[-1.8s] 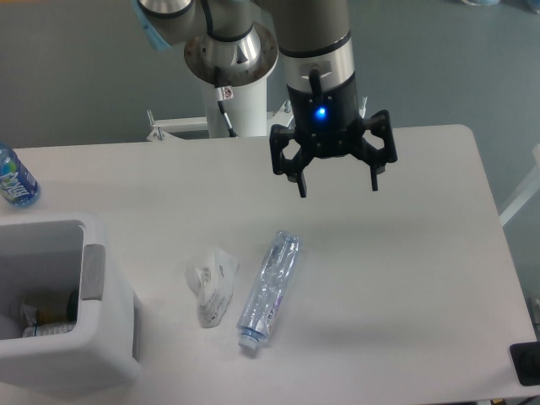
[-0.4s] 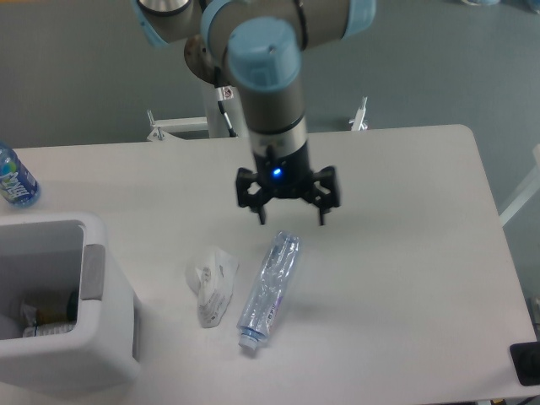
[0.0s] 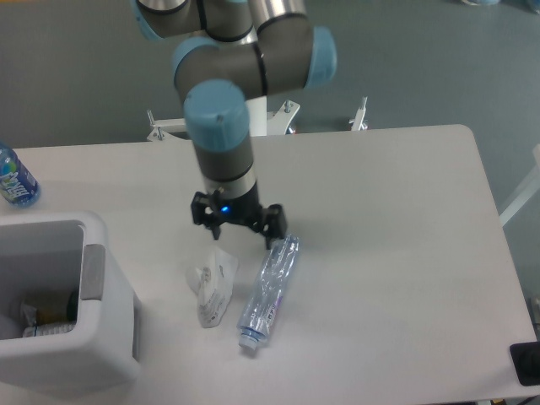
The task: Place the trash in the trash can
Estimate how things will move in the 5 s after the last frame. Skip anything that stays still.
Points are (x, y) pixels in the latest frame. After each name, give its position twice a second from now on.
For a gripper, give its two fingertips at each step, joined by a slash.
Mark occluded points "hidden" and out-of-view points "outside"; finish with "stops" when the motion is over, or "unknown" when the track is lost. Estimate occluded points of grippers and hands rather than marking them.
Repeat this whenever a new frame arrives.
crumpled white plastic wrapper: (213, 285) (213, 285) (213, 285) (213, 285) (208, 285) (195, 282) (190, 287) (114, 279) (58, 274) (33, 291) (38, 322)
gripper: (272, 242)/(224, 234) (238, 265)/(193, 254) (232, 274)/(188, 263) (228, 277)/(184, 267) (211, 280)/(204, 279) (202, 271)/(201, 271) (200, 268)/(199, 268) (170, 245)/(169, 245) (1, 227)/outside (34, 243)/outside (156, 254)/(75, 241)

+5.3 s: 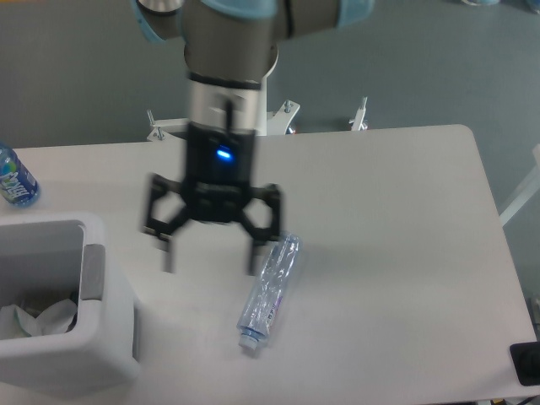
clear empty plastic bottle: (269, 289) (269, 289) (269, 289) (269, 289) (269, 289) (269, 289) (268, 289) (274, 311) (247, 300) (178, 285) (100, 273)
gripper: (249, 269)/(175, 265) (334, 301)/(272, 302) (313, 334)/(262, 324) (289, 349)/(242, 337) (278, 351)/(232, 339) (263, 348)/(243, 345) (263, 346)/(256, 345) (297, 377)/(286, 378) (295, 356)/(282, 359) (161, 314)/(144, 315) (69, 305)/(50, 305)

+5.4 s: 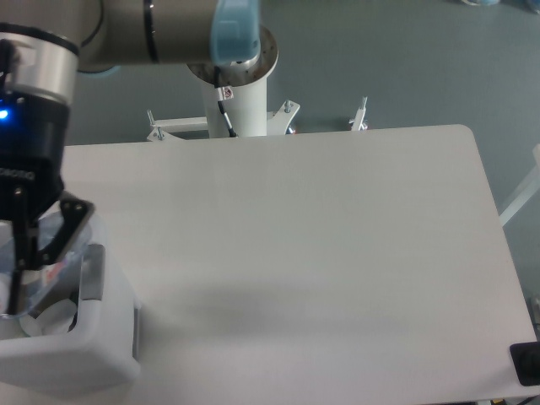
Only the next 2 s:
clear empty plastic bottle: (40, 264) (44, 281) (56, 302) (67, 322) (67, 322)
gripper: (16, 308)/outside outside (30, 329)/outside (228, 321)/(156, 335) (366, 246)/(305, 245)

